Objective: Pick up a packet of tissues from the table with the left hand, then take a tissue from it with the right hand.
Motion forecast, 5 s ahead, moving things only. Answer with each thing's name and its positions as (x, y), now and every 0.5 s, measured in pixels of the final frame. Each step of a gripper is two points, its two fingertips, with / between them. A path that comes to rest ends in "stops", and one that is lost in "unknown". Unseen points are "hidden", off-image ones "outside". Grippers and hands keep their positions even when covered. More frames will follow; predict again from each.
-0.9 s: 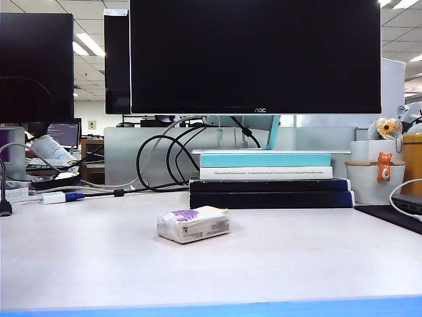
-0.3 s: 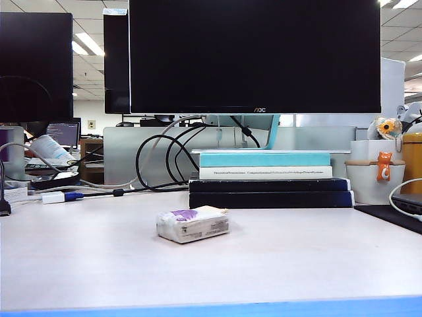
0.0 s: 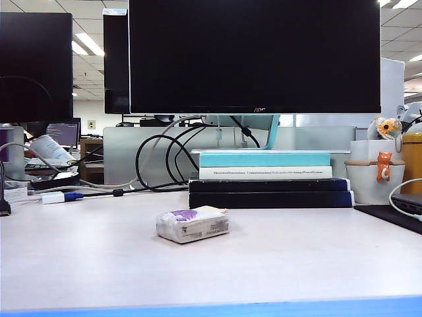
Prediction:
white and purple tissue packet: (193, 225) (193, 225) (193, 225) (193, 225) (193, 225) (193, 225) (193, 225) (198, 225) (204, 227) (219, 172) (246, 126)
folded beige tissue: (198, 215) (198, 215) (198, 215) (198, 215) (198, 215) (198, 215) (198, 215) (203, 215) (208, 216) (224, 160) (251, 112)
left gripper: outside (91, 102)/(87, 104) (140, 117)/(134, 119) (181, 173)/(154, 173) (188, 193)/(149, 196) (200, 218)/(161, 215) (213, 229)/(176, 222) (220, 230)/(186, 223) (221, 235)/(199, 225) (233, 176)/(213, 176) (260, 128)/(236, 138)
right gripper: outside (406, 133)/(410, 135) (402, 131)/(406, 133) (402, 131)/(406, 133) (402, 130)/(405, 132) (402, 126)/(405, 132) (402, 124)/(404, 132) (402, 124)/(404, 132) (403, 122)/(404, 131) (357, 69)/(361, 89) (330, 27)/(333, 58)

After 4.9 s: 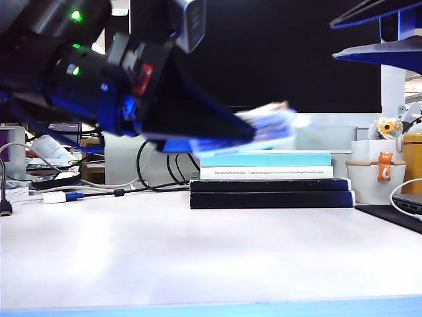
white and purple tissue packet: (242, 131) (267, 101) (283, 91) (286, 93) (248, 111) (201, 152) (167, 192) (148, 218) (137, 234) stops
folded beige tissue: (247, 118) (272, 85) (289, 73) (293, 76) (289, 101) (316, 136) (322, 195) (321, 222) (318, 227) stops
left gripper: (255, 134)/(232, 143) (281, 100)/(254, 114) (298, 90)/(268, 106) (301, 92)/(271, 108) (253, 102)/(232, 115) (205, 143)/(190, 145) (177, 176)/(145, 177) (154, 155)/(112, 157) (128, 102)/(82, 108) outside outside
right gripper: (330, 25)/(332, 56) (327, 37)/(334, 65) (310, 43)/(324, 72) (293, 58)/(304, 72) (299, 95)/(306, 100) (324, 126)/(330, 130) (317, 179)/(336, 192) (317, 173)/(351, 192) (328, 126)/(375, 147) (382, 65)/(411, 82) outside

